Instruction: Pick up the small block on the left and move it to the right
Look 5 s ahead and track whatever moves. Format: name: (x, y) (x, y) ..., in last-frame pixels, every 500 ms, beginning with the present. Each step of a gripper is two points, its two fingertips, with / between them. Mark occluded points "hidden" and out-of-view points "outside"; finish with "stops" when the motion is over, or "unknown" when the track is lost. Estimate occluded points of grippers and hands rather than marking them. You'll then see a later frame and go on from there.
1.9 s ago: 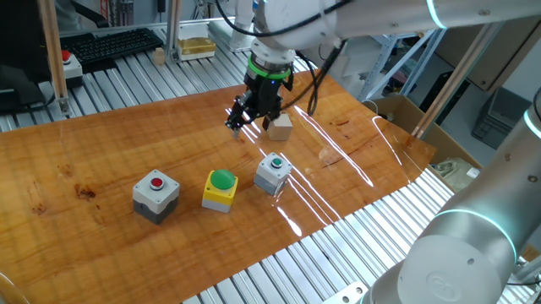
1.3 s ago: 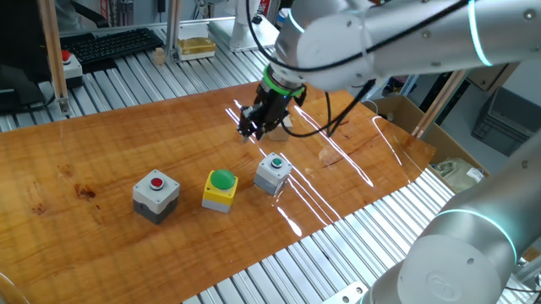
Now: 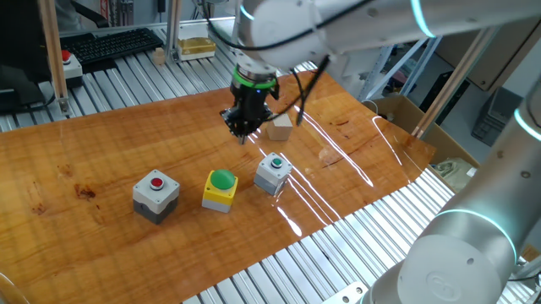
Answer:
gripper: (241, 143)/(241, 143) (237, 135)/(237, 135) (241, 126)/(241, 126) (250, 118)/(250, 118) (253, 118)/(254, 118) (258, 117)/(266, 114) (260, 114)/(276, 107) (263, 120)/(281, 112) (264, 121)/(283, 113) (267, 122)/(284, 114) (272, 121)/(278, 118)

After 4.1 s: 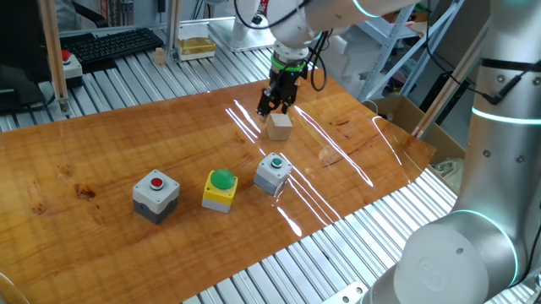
gripper: (264, 121)/(283, 113) (267, 122)/(282, 115) (272, 120)/(277, 119) (274, 120)/(276, 119) (273, 120)/(286, 116) (269, 120)/(294, 112) (267, 122)/(293, 114) (267, 124)/(293, 116) (267, 125)/(293, 117) (267, 126)/(292, 119) (270, 127)/(289, 121)

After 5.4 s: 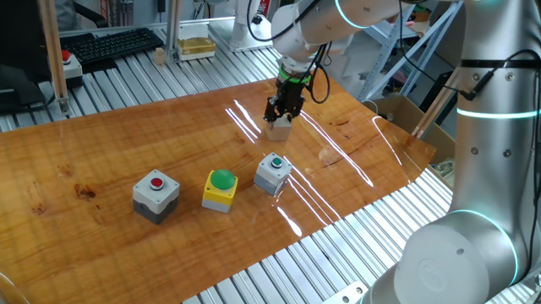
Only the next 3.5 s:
small wooden block: (278, 127) (264, 127) (249, 126) (233, 134) (221, 142) (216, 145) (216, 147) (216, 149)
gripper: (272, 127)/(287, 123) (264, 124)/(280, 121) (246, 123)/(264, 120) (226, 129)/(246, 127) (212, 139)/(233, 137) (206, 143)/(226, 140) (205, 146)/(226, 142) (206, 148)/(226, 144)

